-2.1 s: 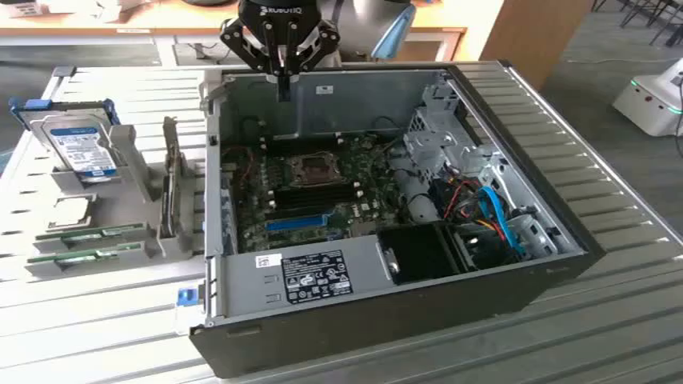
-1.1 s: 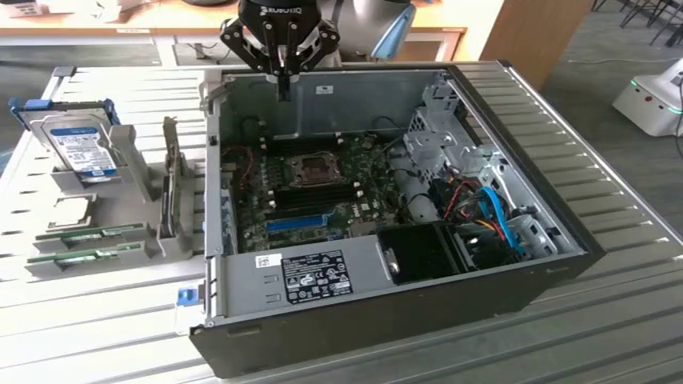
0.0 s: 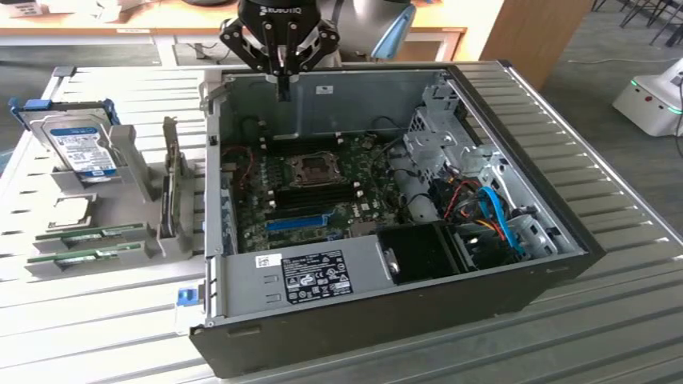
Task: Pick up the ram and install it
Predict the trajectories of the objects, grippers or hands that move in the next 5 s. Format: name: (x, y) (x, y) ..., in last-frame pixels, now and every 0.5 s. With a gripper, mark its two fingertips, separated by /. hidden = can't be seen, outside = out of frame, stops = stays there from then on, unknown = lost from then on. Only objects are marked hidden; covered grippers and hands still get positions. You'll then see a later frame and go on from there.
black Robotiq gripper: (281, 100)/(287, 100) (278, 100)/(285, 100) (276, 100)/(282, 100) (274, 100)/(280, 100) (270, 101)/(276, 101) (266, 101)/(272, 101) (263, 101)/(270, 101) (259, 101)/(266, 101) (255, 101)/(261, 101) (251, 101)/(258, 101) (249, 101)/(255, 101)

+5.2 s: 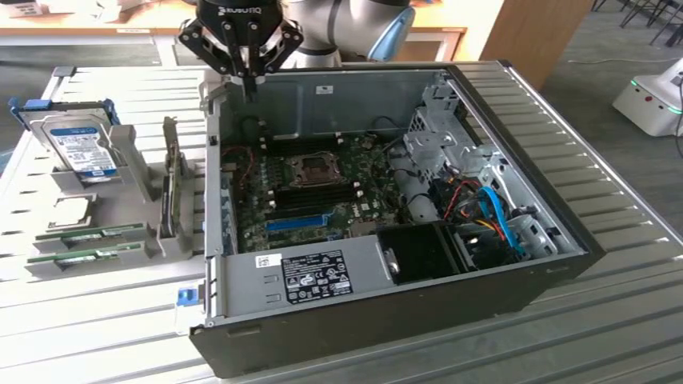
black Robotiq gripper: (248, 101)/(254, 101) (244, 102)/(251, 102) (240, 102)/(247, 102) (236, 102)/(242, 102) (231, 103)/(237, 103) (225, 103)/(232, 103) (220, 103)/(226, 103) (214, 105)/(220, 105) (208, 106)/(214, 105) (201, 106)/(208, 105) (195, 106)/(202, 106)

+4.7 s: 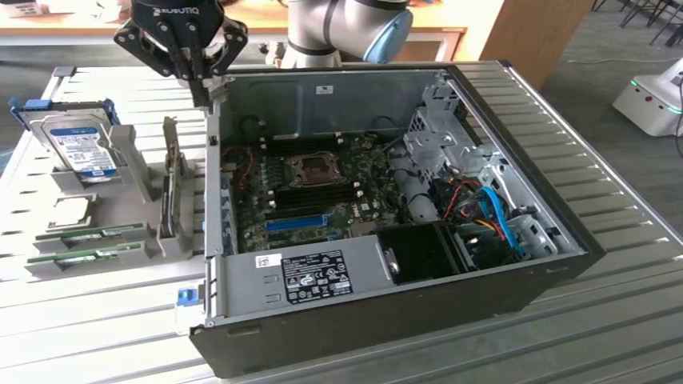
black Robotiq gripper: (198, 106)/(206, 106) (192, 107)/(200, 106) (185, 107)/(193, 106) (179, 107)/(186, 107) (173, 108)/(180, 107) (166, 108)/(173, 107) (158, 108)/(166, 108) (151, 109)/(159, 108) (144, 109)/(152, 109) (135, 110)/(143, 109) (127, 110)/(134, 110)

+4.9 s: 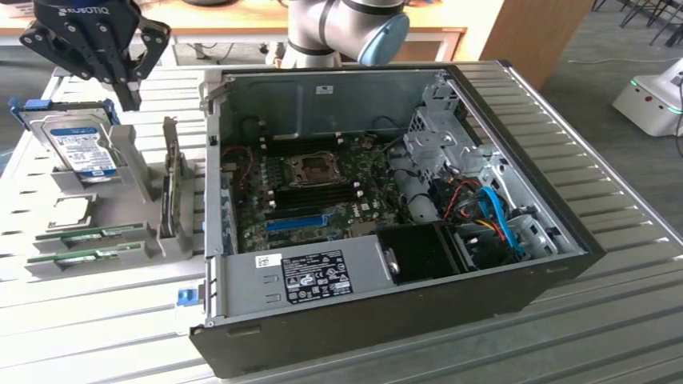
black Robotiq gripper: (128, 110)/(136, 110) (121, 111)/(129, 110) (114, 111)/(121, 110) (106, 112)/(113, 111) (97, 112)/(104, 112) (88, 113)/(95, 113) (79, 114)/(86, 114) (69, 115)/(77, 115) (60, 116)/(67, 115) (50, 117)/(58, 116) (41, 117)/(48, 116)

